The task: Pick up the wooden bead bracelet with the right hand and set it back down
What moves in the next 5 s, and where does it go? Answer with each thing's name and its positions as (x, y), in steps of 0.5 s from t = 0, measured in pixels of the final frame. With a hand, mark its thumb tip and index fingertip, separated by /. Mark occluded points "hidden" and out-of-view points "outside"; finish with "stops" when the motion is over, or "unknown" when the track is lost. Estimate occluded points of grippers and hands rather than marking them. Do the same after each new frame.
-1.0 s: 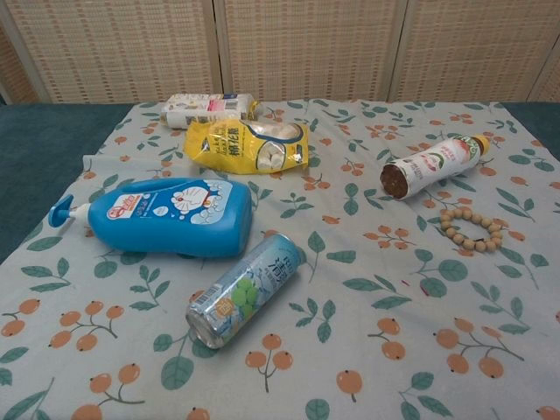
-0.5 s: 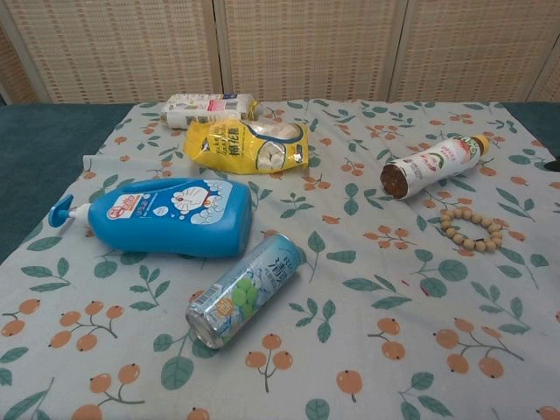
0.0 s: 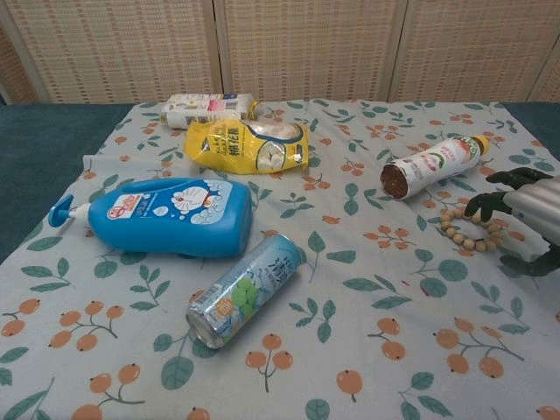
wooden bead bracelet: (471, 230) (471, 231) (475, 235) (469, 231) (433, 204) (415, 199) (412, 192) (405, 196) (401, 216) (397, 228) (388, 238)
black and silver robot hand: (501, 259)/(467, 214) (482, 259)/(465, 236) (484, 257)/(475, 243) (459, 244)/(457, 227) (422, 211)/(431, 185) (414, 182)/(417, 184) (425, 172)/(394, 166) (430, 164)/(369, 168) (414, 168)/(383, 195) (398, 190)/(386, 212) (387, 209)/(377, 232)

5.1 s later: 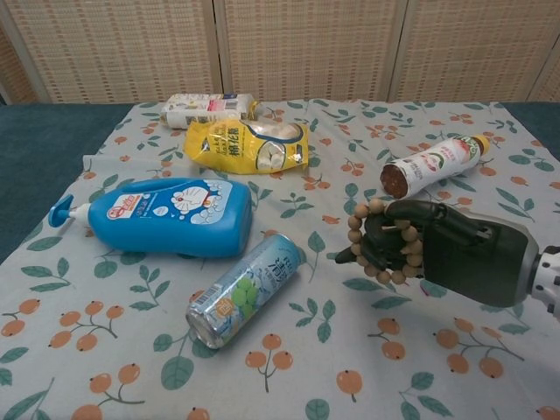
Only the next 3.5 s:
wooden bead bracelet: (386, 241) (379, 221) (383, 215) (412, 198) (467, 215) (488, 242) (484, 234) (484, 234)
black and silver robot hand: (385, 213)/(374, 236) (351, 239)/(333, 203) (340, 246)/(330, 190) (390, 233)/(367, 195) (486, 235)/(449, 217) (512, 269)/(473, 236) (519, 264)/(462, 189) outside

